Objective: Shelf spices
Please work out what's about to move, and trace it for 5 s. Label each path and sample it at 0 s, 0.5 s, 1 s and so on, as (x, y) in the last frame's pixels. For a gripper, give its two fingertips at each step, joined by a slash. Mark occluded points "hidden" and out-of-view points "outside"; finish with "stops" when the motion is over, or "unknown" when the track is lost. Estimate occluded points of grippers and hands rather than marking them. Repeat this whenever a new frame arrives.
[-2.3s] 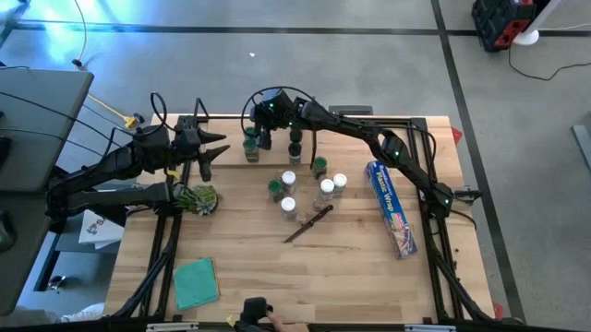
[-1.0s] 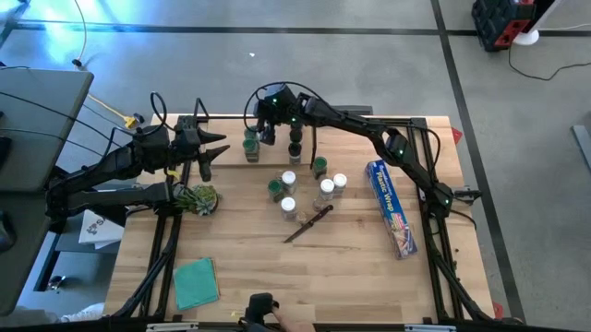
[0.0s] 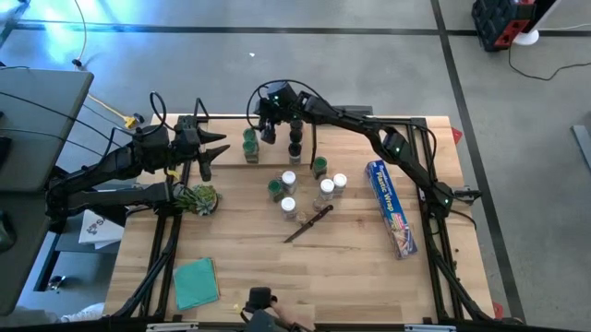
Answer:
robot's left gripper: (226, 136)/(230, 145) (229, 137)/(233, 145) (235, 146)/(238, 153) (222, 140)/(225, 147) (220, 140)/(224, 147) (220, 140)/(224, 147) (220, 140)/(224, 148) (222, 143)/(225, 150) (222, 142)/(225, 150) stops
robot's right gripper: (252, 128)/(254, 114) (258, 123)/(260, 108) (251, 167)/(252, 150) (244, 177)/(245, 165) (244, 167)/(245, 156) (242, 165)/(244, 154) (244, 170)/(245, 159) (252, 170)/(253, 159) (248, 171)/(249, 160) (244, 164)/(246, 154) (236, 143)/(239, 131)

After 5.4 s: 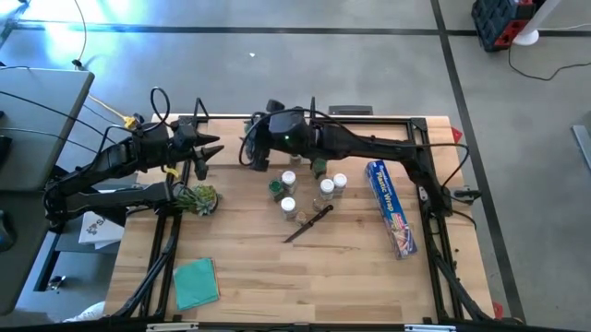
green-lidded spice jar: (276, 190) (276, 190) (276, 190) hidden hidden (275, 201) (274, 203) (263, 211) (257, 215) (259, 213) (249, 210)
robot's left gripper: (220, 138)/(223, 146) (220, 138)/(224, 146) (220, 138)/(224, 146) (220, 138)/(224, 146) (220, 138)/(223, 146) (220, 138)/(224, 146) (220, 138)/(224, 146) (220, 138)/(224, 146) (220, 139)/(224, 146) (220, 146)/(221, 155) (204, 173)/(201, 185)
robot's right gripper: (240, 138)/(244, 125) (237, 157)/(239, 143) (242, 182)/(241, 162) (267, 203)/(265, 184) (271, 192)/(268, 175) (278, 206)/(276, 190) (281, 212)/(279, 195) (282, 220)/(281, 204) (260, 225)/(261, 208) (259, 221)/(261, 211) (249, 212)/(250, 205)

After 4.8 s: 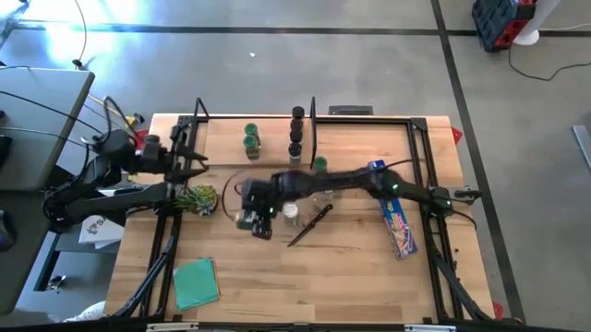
green-lidded spice jar: (249, 220) (249, 195) (252, 201) (255, 203) (256, 191) (250, 194) (248, 195) (249, 197) (249, 198) (244, 199) (216, 195)
robot's left gripper: (207, 161)/(205, 172) (212, 175)/(207, 190) (236, 180)/(230, 198) (243, 189)/(236, 206) (257, 182)/(252, 200) (264, 180)/(261, 197) (261, 183)/(258, 198) (253, 190)/(250, 207) (257, 187)/(255, 204) (248, 194)/(245, 207) (219, 187)/(216, 203)
robot's right gripper: (251, 228)/(253, 218) (251, 206)/(253, 200) (249, 211)/(250, 205) (255, 210)/(257, 204) (256, 202)/(259, 197) (252, 207)/(255, 201) (250, 206)/(252, 200) (254, 205)/(256, 199) (251, 208)/(254, 203) (247, 210)/(248, 199) (239, 201)/(239, 177)

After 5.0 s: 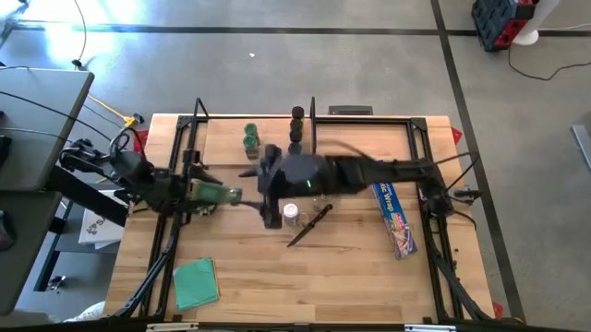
green-lidded spice jar: (216, 195) (218, 194) (219, 193) (207, 199) (192, 207) (202, 206) (211, 204) (219, 169) (224, 144) (224, 161) (223, 178)
robot's left gripper: (219, 187)/(216, 203) (217, 186)/(215, 203) (223, 186)/(221, 203) (213, 192)/(209, 210) (194, 200)/(192, 220) (211, 196)/(209, 215) (212, 197)/(210, 216) (230, 185)/(224, 214) (207, 144)/(212, 169) (213, 151)/(216, 175) (231, 173)/(229, 199)
robot's right gripper: (239, 201)/(239, 177) (231, 211)/(233, 185) (227, 203)/(228, 178) (219, 212)/(219, 188) (212, 221)/(212, 194) (208, 225)/(207, 199) (207, 217)/(206, 195) (206, 200)/(207, 180) (211, 147)/(213, 130) (218, 168)/(214, 152) (214, 187)/(211, 171)

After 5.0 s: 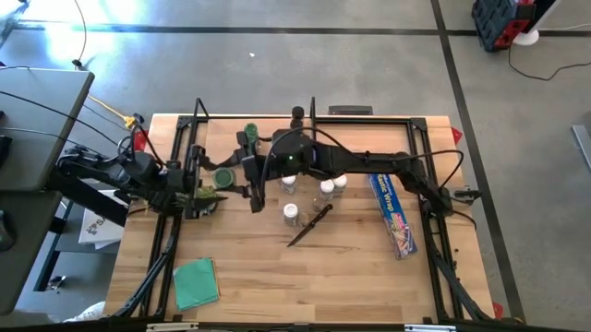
green-lidded spice jar: (223, 179) (224, 179) (234, 173) (237, 177) (240, 183) (250, 171) (261, 156) (271, 143) (266, 150) (261, 156) (260, 146)
robot's left gripper: (232, 173)/(229, 200) (233, 170)/(233, 186) (231, 166)/(233, 179) (238, 177)/(238, 190) (238, 178)/(238, 192) (234, 167)/(236, 185) (219, 142)/(230, 160) (238, 137)/(248, 155) (247, 143)/(253, 163) (248, 146)/(254, 166) (242, 143)/(249, 163)
robot's right gripper: (214, 188)/(211, 172) (213, 189)/(211, 172) (232, 185)/(232, 166) (241, 190)/(241, 172) (243, 190)/(242, 174) (244, 178)/(245, 165) (270, 128)/(272, 117) (273, 150)/(272, 139) (263, 171)/(260, 159) (259, 171)/(256, 159) (256, 162)/(253, 149)

